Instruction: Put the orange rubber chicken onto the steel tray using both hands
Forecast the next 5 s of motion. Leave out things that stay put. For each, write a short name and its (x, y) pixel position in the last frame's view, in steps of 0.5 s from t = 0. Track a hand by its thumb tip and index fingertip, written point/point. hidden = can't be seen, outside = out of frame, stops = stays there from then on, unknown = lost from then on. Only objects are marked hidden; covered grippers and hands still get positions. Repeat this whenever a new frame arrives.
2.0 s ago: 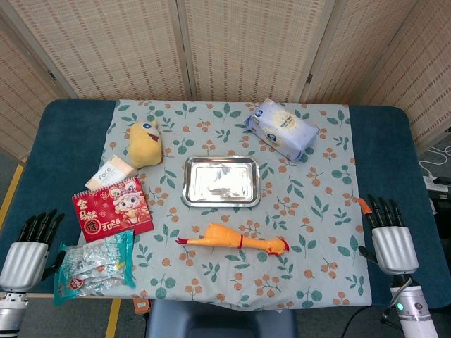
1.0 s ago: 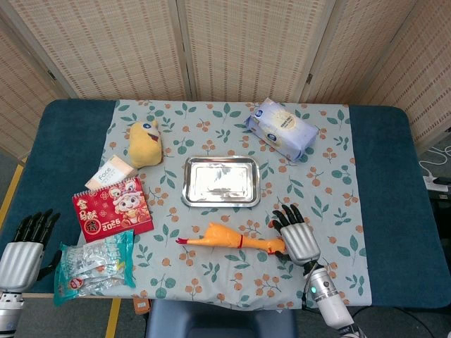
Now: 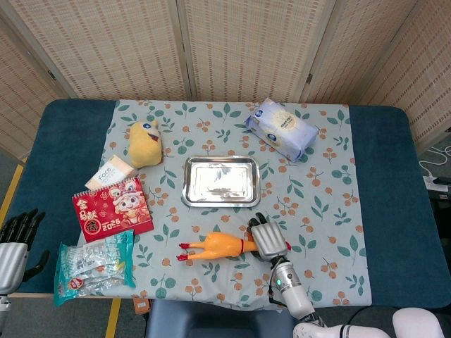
orange rubber chicken: (231, 246) (228, 239) (220, 230) (204, 220) (194, 213) (189, 211) (189, 207) stops
left robot hand: (47, 251)/(44, 213) (52, 248)/(50, 211) (71, 244)/(75, 209) (128, 237)/(140, 200) (160, 237)/(172, 199) (163, 223)/(171, 184) (171, 221)/(176, 182) (177, 219)/(183, 186) (176, 215)/(182, 191) (175, 216)/(180, 186) (175, 220)/(179, 181)
right robot hand: (252, 252)/(249, 229) (247, 245)/(245, 225) (241, 237)/(239, 216) (225, 228)/(224, 206) (214, 221)/(212, 200) (210, 219)/(209, 198) (211, 214)/(209, 193) stops

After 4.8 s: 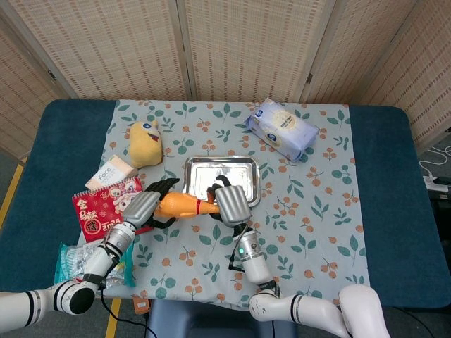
orange rubber chicken: (189, 206) (190, 207) (190, 206) (189, 203) (190, 204) (193, 204) (203, 195) (218, 181) (221, 185) (223, 188) (224, 189)
left robot hand: (175, 218)/(179, 180) (175, 223)/(180, 183) (173, 215)/(179, 191) (172, 210)/(176, 188) (172, 216)/(175, 188) (168, 219)/(173, 183) (156, 201)/(158, 165) (136, 195)/(139, 157) (134, 199)/(138, 162) (133, 199)/(136, 163) (129, 200)/(133, 165)
right robot hand: (211, 214)/(209, 194) (212, 214)/(211, 193) (211, 214)/(209, 193) (210, 214)/(209, 193) (212, 213)/(211, 192) (216, 212)/(214, 190) (224, 205)/(224, 185) (237, 192)/(238, 173) (238, 193)/(238, 174) (239, 196)/(234, 163) (239, 201)/(229, 157)

